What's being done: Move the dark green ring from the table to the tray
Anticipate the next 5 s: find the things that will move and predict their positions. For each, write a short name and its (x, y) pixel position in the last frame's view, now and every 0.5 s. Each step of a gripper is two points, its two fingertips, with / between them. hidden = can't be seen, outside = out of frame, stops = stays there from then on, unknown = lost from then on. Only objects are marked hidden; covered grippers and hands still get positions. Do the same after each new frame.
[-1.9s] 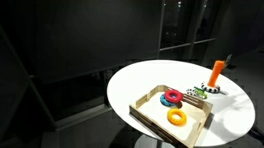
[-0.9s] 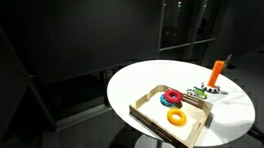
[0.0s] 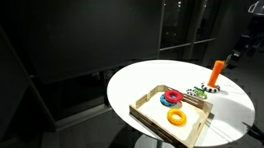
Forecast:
gripper: (249, 58)/(236, 62) (243, 62)/(232, 66) (243, 63)/(231, 66) (232, 68)/(216, 70) (223, 74)/(207, 77) (216, 80)/(201, 83) (209, 85)/(193, 87) (206, 84)/(191, 86) (206, 85)/(191, 87) (204, 87)/(192, 89) (200, 88)/(196, 88)

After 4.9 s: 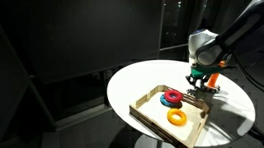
dark green ring: (199, 89) (200, 88) (198, 82) (196, 77) (196, 77) (191, 80) (182, 87) (177, 94) (176, 102) (175, 105) (175, 107)
gripper: (201, 88)/(195, 88) (198, 86)/(196, 86) (196, 81)/(193, 81) (193, 75)/(191, 76) (194, 75)/(191, 75) (188, 78)/(186, 78) (179, 85)/(176, 85) (173, 93)/(171, 93) (173, 99)/(171, 100) (173, 103)/(170, 104) (172, 105)/(170, 106)

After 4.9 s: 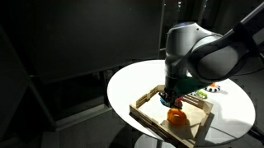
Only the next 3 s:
dark green ring: (175, 107) (172, 109) (170, 110) stops
gripper: (172, 105)/(170, 106) (173, 106)/(168, 108) (179, 101)/(165, 106) (184, 91)/(169, 95) (194, 79)/(178, 83) (206, 65)/(191, 68) (217, 48)/(201, 50)

